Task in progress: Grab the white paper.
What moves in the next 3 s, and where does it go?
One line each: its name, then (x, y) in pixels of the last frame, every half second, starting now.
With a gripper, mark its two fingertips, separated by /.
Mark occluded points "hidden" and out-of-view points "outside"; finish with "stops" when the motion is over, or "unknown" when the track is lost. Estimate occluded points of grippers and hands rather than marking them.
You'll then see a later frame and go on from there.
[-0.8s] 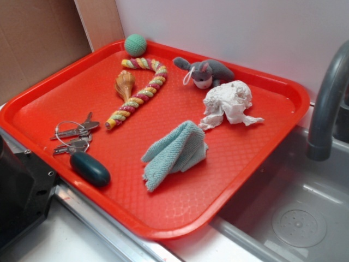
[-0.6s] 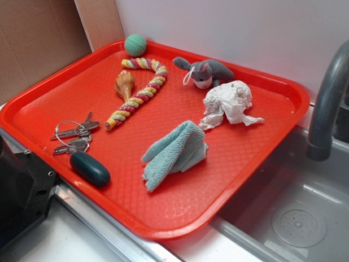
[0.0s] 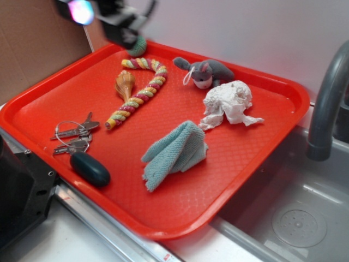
crumpled white paper: (229, 104) (229, 104) (233, 104) (246, 101) (207, 74) (153, 42) (121, 23)
robot's right gripper: (87, 28)/(125, 45) (151, 60)/(196, 67) (181, 96)/(223, 108) (215, 107)/(254, 116) (203, 82)/(220, 85) (129, 34)/(142, 33) outside

